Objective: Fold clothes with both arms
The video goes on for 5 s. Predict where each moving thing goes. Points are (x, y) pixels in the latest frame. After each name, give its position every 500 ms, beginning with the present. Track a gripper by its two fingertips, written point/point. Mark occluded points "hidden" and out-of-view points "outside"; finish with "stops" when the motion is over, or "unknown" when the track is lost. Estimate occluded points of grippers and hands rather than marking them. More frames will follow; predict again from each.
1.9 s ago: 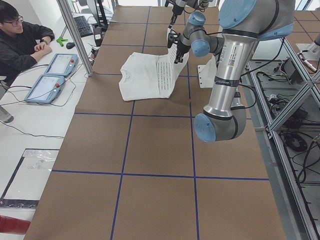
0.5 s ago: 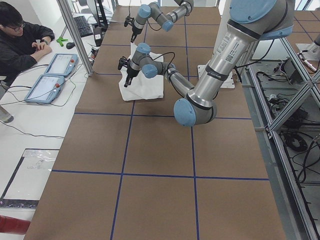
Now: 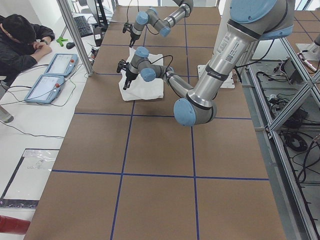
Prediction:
white printed T-shirt: (142, 76) (141, 76) (141, 76) (141, 76) (141, 77) (141, 77) (141, 77) (138, 82) (133, 90) (130, 91) (128, 92)
robot's left gripper: (125, 89)/(125, 89) (124, 89)/(125, 86) (136, 92)/(139, 83) (152, 99)/(154, 89) (155, 100)/(157, 92) (158, 98)/(159, 94) (160, 96)/(160, 96) (142, 106)/(142, 106) (107, 111)/(107, 110) (98, 106)/(99, 105) (103, 107)/(108, 99)
robot's right gripper: (131, 48)/(131, 48) (130, 49)/(131, 47) (133, 47)/(134, 41) (134, 47)/(135, 40) (134, 47)/(135, 40) (134, 47)/(135, 40) (135, 48)/(136, 41) (135, 49)/(136, 42) (136, 51)/(137, 44) (138, 56)/(140, 49) (131, 68)/(134, 63)

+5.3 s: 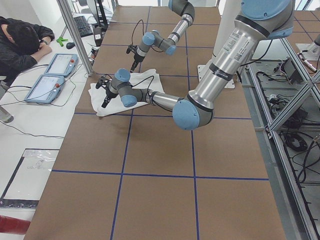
white printed T-shirt: (126, 92) (126, 92) (126, 92) (126, 92) (132, 87) (137, 82) (140, 79) (143, 78) stops
robot's right gripper: (131, 73)/(133, 69) (132, 74)/(133, 71) (132, 76)/(133, 73) (132, 76)/(133, 74) (133, 73)/(134, 73) (147, 65)/(147, 65) (154, 61)/(154, 60) (149, 65)/(150, 60) (145, 72)/(146, 65) (145, 72)/(146, 68) (145, 70)/(145, 70)

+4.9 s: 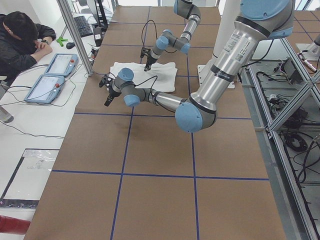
robot's left gripper: (106, 105)/(112, 96) (106, 105)/(112, 96) (106, 105)/(112, 95) (106, 104)/(112, 95) (106, 104)/(112, 95) (113, 97)/(118, 87) (136, 89)/(138, 78) (158, 92)/(159, 81) (168, 92)/(168, 82) (173, 92)/(173, 82) (174, 92)/(174, 84)
robot's right gripper: (145, 70)/(145, 70) (142, 66)/(142, 66) (143, 62)/(143, 62) (143, 63)/(143, 57) (137, 66)/(138, 58) (137, 65)/(139, 59) (150, 57)/(152, 52) (161, 54)/(162, 50) stops

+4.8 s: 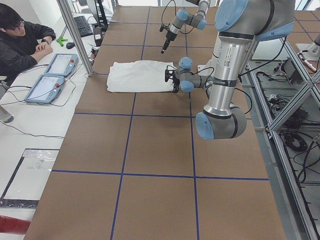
white printed T-shirt: (142, 77) (142, 77) (142, 76) (142, 76) (142, 76) (142, 76) (142, 76) (142, 76) (142, 76) (145, 75) (156, 74)
robot's left gripper: (173, 92)/(173, 83) (173, 91)/(174, 85) (173, 87)/(173, 87) (173, 86)/(173, 86) (173, 86)/(173, 85) (173, 85)/(173, 85) (173, 85)/(173, 85) (173, 85)/(173, 85) (173, 84)/(173, 84) (175, 78)/(175, 78) (183, 63)/(183, 63)
robot's right gripper: (162, 54)/(163, 50) (162, 54)/(163, 50) (163, 56)/(165, 52) (168, 60)/(173, 57) (171, 65)/(177, 61) (170, 68)/(177, 65) (170, 71)/(176, 68) (170, 71)/(175, 68) (172, 70)/(172, 70) (174, 63)/(174, 63) (184, 47)/(185, 47)

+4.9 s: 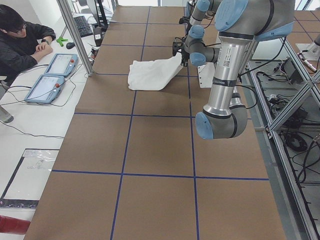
white printed T-shirt: (155, 74) (160, 74) (159, 74) (158, 76) (156, 76) (153, 77) (150, 77) stops
robot's left gripper: (181, 66)/(181, 65) (185, 61)/(185, 61) (174, 66)/(174, 65) (158, 72)/(158, 72) (146, 80)/(146, 80) (140, 82)/(140, 82) (138, 82)/(138, 79) (132, 86)/(135, 77) stops
robot's right gripper: (183, 50)/(183, 50) (185, 44)/(185, 44) (171, 48)/(171, 48) (156, 54)/(156, 54) (148, 61)/(148, 61) (144, 62)/(145, 62) (141, 62)/(144, 59) (141, 66)/(146, 60) (136, 68)/(141, 64) stops

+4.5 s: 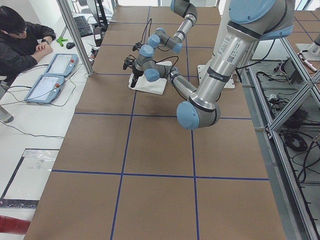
robot's left gripper: (132, 87)/(135, 78) (132, 87)/(135, 78) (132, 87)/(135, 78) (132, 87)/(135, 78) (132, 87)/(135, 78) (132, 87)/(135, 78) (128, 89)/(133, 80) stops
robot's right gripper: (137, 69)/(141, 65) (138, 69)/(141, 65) (140, 67)/(140, 66) (140, 63)/(140, 63) (139, 61)/(139, 60) (136, 63)/(139, 58) (143, 71)/(146, 63) (148, 76)/(150, 68) (142, 74)/(144, 65) (132, 69)/(135, 61) (126, 64)/(129, 57)

